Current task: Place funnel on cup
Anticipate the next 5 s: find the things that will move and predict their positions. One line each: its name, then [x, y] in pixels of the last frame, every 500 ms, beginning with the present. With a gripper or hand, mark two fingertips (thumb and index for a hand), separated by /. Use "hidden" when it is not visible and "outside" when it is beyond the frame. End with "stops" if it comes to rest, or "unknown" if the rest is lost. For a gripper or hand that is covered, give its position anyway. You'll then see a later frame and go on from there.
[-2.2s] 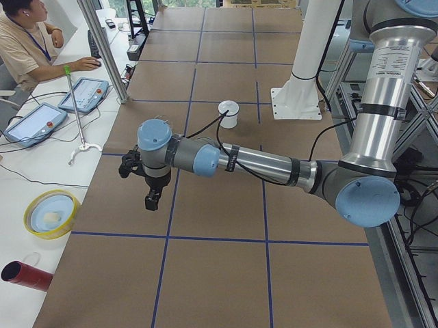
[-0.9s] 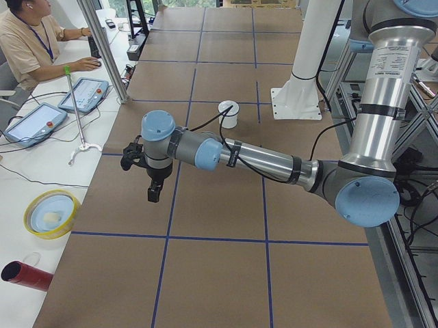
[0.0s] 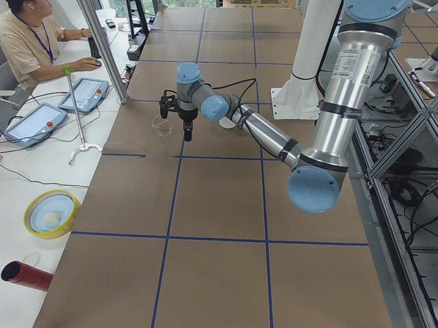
white round lid: hidden hidden [229, 107] [229, 107] [229, 107] [229, 107] [229, 107] [229, 107] [229, 107] [228, 107] [215, 107]
robot's left gripper: [189, 140]/[189, 123] [211, 114]/[209, 101] [225, 106]/[221, 94] [229, 109]/[225, 97] [230, 109]/[227, 99] [230, 109]/[227, 100] [231, 109]/[228, 101] [232, 108]/[230, 102] [231, 108]/[230, 104] [230, 106]/[229, 101] [217, 98]/[216, 93]

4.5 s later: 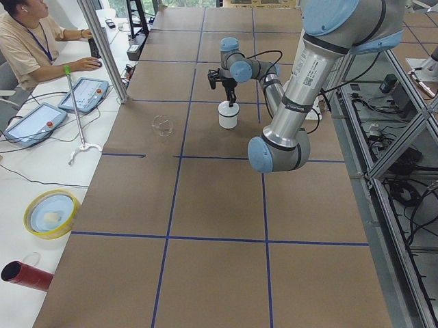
white round lid: [229, 107] [216, 107] [209, 112] [216, 127] [224, 143] [226, 146] stops
human hand on the left: [89, 37]/[94, 35] [89, 43]/[95, 40] [87, 48]/[93, 46] [80, 50]/[85, 50] [73, 53]/[78, 55] stops
robot's left gripper: [231, 106]/[229, 102] [219, 99]/[217, 94] [211, 115]/[210, 110] [220, 137]/[219, 132] [228, 144]/[226, 139] [230, 146]/[228, 140] [227, 141]/[223, 128] [198, 129]/[190, 114] [175, 122]/[163, 108] [165, 125]/[151, 112] [164, 126]/[152, 114]

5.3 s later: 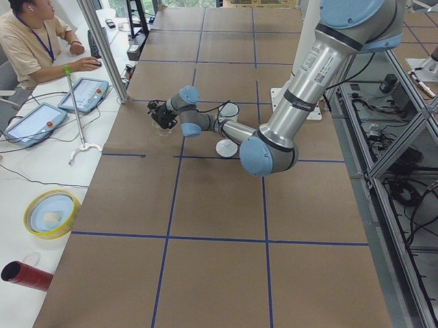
clear glass funnel: [162, 126] [160, 127] [159, 128] [166, 118] [176, 103] [189, 96] [206, 99] [222, 102] [230, 105] stops
human hand on the right: [94, 60]/[101, 62] [94, 60]/[101, 62] [94, 60]/[101, 62] [94, 60]/[101, 62] [93, 61]/[101, 63] [92, 60]/[99, 62] [89, 57]/[96, 60] [86, 55]/[93, 58] [78, 55]/[84, 58] [65, 57]/[70, 60] [52, 59]/[56, 63]
robot's left gripper: [162, 127]/[150, 115] [157, 125]/[147, 114] [155, 123]/[149, 117] [152, 115]/[152, 115] [159, 95]/[159, 94] [192, 87]/[192, 87] [222, 91]/[222, 90] [222, 96]/[221, 96] [222, 101]/[222, 100] stops

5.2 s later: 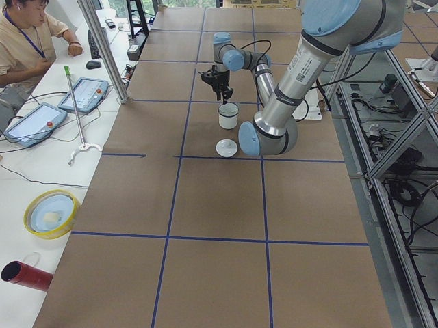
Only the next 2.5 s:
robot's left gripper: [224, 105]/[220, 103] [222, 100]/[214, 92] [200, 104]/[197, 92] [176, 138]/[178, 122] [167, 209]/[175, 186] [181, 238]/[188, 213]

